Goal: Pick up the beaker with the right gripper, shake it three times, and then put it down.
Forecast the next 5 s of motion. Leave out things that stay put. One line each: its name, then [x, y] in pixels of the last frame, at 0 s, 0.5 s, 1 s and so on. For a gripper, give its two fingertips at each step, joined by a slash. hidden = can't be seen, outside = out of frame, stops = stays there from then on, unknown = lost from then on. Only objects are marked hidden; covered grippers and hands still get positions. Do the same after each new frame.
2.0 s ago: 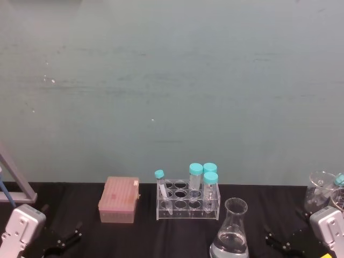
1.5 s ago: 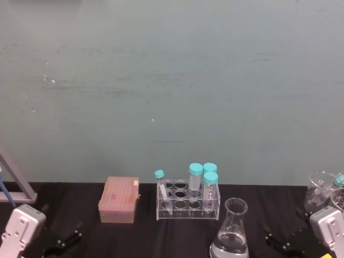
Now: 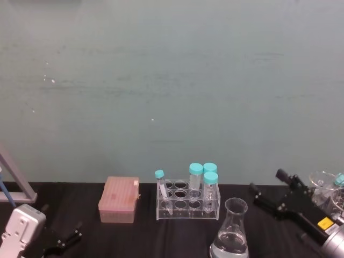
robot's right gripper: [250, 190]/[277, 175] [235, 213]/[261, 197] [229, 224]/[253, 208] [220, 221]/[245, 206] [216, 220]/[241, 206] [215, 219]/[241, 204] [217, 220]/[243, 206] [215, 218]/[241, 204] [216, 218]/[241, 204] [221, 215]/[235, 207] [222, 214]/[234, 208]

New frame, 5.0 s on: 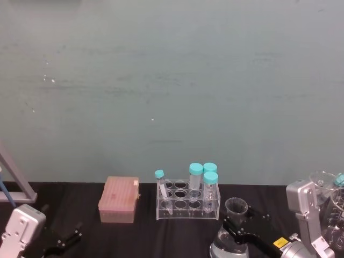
glass conical flask with clear liquid: [231, 233] [232, 230] [230, 217] [227, 203] [230, 204] [248, 200] [275, 191] [264, 201] [247, 211] [242, 213] [238, 215]
robot's right gripper: [222, 214]/[234, 208] [224, 209]/[236, 203] [234, 177]/[246, 171] [238, 168]/[247, 171] [246, 167]/[250, 176] [246, 178]/[259, 170] [255, 190]/[262, 176] [244, 184]/[256, 174] [238, 189]/[251, 183] stops

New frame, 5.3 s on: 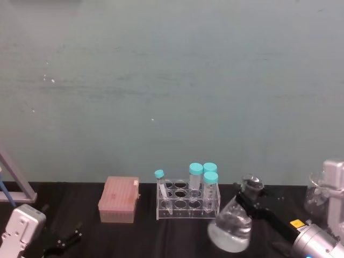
glass conical flask with clear liquid: [235, 217] [247, 214] [259, 212] [260, 211] [255, 211] [250, 214] [247, 217] [247, 218] [247, 218] [247, 218] [243, 214]
robot's right gripper: [234, 188]/[246, 185] [238, 179]/[243, 186] [239, 190]/[251, 186] [255, 195]/[264, 181] [250, 187]/[263, 178] [244, 189]/[257, 185] [241, 192]/[254, 188] stops

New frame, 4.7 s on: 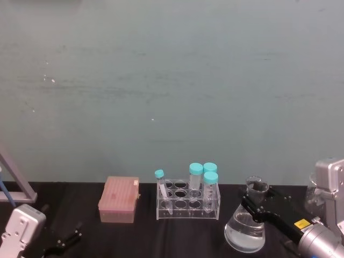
glass conical flask with clear liquid: [247, 218] [240, 212] [233, 206] [239, 209] [274, 203] [273, 203] [253, 215] [251, 217] [250, 220] [247, 221] [243, 223]
robot's right gripper: [241, 192]/[254, 187] [241, 192]/[254, 187] [246, 171]/[251, 177] [244, 179]/[253, 182] [256, 194]/[266, 180] [257, 190]/[267, 177] [242, 196]/[254, 190] [241, 196]/[253, 190] [241, 196]/[253, 190] [242, 198]/[254, 191] [236, 196]/[247, 190]

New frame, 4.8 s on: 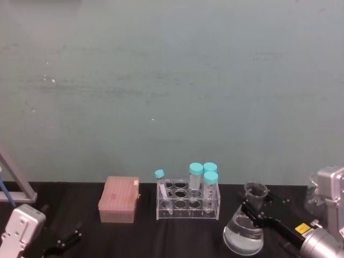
glass conical flask with clear liquid: [246, 221] [239, 224] [238, 229] [236, 229] [234, 230] [233, 230] stops
robot's right gripper: [240, 197]/[252, 191] [232, 200]/[243, 194] [231, 207]/[242, 201] [229, 208]/[240, 202] [227, 209]/[238, 202] [226, 210]/[237, 203] [225, 210]/[236, 204] [223, 210]/[235, 204] [224, 211]/[235, 205] [224, 211]/[235, 205] [221, 212]/[237, 203]

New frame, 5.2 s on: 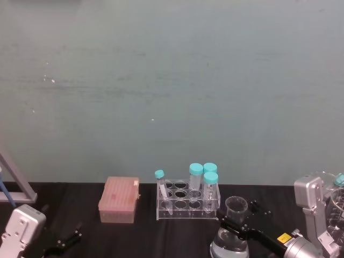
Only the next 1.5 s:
robot's right gripper: [219, 213]/[240, 202] [218, 214]/[243, 199] [236, 180]/[263, 167] [278, 195]/[311, 188]

